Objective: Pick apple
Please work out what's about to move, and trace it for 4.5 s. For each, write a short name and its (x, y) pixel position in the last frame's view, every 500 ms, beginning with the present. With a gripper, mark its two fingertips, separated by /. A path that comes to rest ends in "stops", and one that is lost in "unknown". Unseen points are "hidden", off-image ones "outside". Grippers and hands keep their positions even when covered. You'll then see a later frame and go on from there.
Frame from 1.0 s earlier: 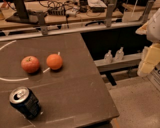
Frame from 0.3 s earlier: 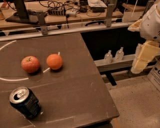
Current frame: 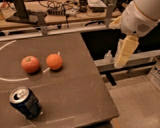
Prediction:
red apple: (30, 64) (30, 64) (30, 64) (30, 64) (30, 64) (30, 64) (30, 64) (30, 67) (26, 63) (26, 56)
robot gripper: (118, 66)/(110, 26) (89, 68)/(83, 29) (77, 68)/(71, 30) (68, 69)/(64, 32) (51, 71)/(48, 35) (37, 73)/(36, 40) (30, 78)/(31, 47) (29, 76)/(30, 57) (26, 71)/(27, 56) (26, 65)/(26, 48)

